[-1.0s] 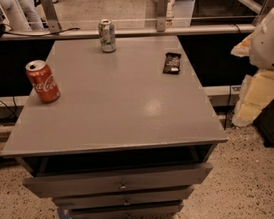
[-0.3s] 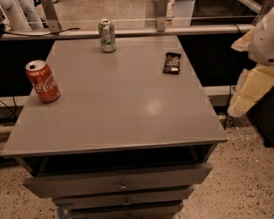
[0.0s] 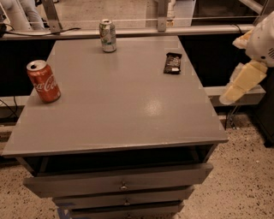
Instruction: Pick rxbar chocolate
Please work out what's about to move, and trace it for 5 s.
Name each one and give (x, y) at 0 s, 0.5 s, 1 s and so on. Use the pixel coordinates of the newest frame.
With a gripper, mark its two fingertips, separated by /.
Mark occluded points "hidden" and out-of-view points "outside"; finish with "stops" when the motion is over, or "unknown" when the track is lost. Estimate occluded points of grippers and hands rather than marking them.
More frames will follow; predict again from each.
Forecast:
black chocolate rxbar: (172, 63) (172, 63) (172, 63) (172, 63) (172, 63) (172, 63) (172, 63) (172, 63) (172, 63) (166, 62) (166, 61)
robot gripper: (223, 101)/(223, 97) (208, 92)/(208, 88) (191, 83)/(191, 81) (187, 82)/(187, 79) (178, 78)/(178, 75) (169, 74)/(169, 72) (162, 75)/(162, 73) (159, 74)/(160, 72) (164, 70)/(165, 68) (168, 68)/(169, 65) (170, 65)/(171, 63)

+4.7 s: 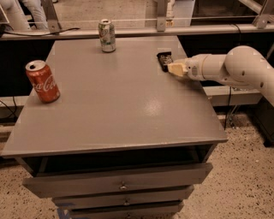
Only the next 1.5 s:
black chocolate rxbar: (166, 62) (166, 61) (166, 52) (166, 40)
robot gripper: (169, 68)/(170, 65) (171, 64)/(172, 61) (172, 52)/(173, 50) (172, 38)/(173, 36)

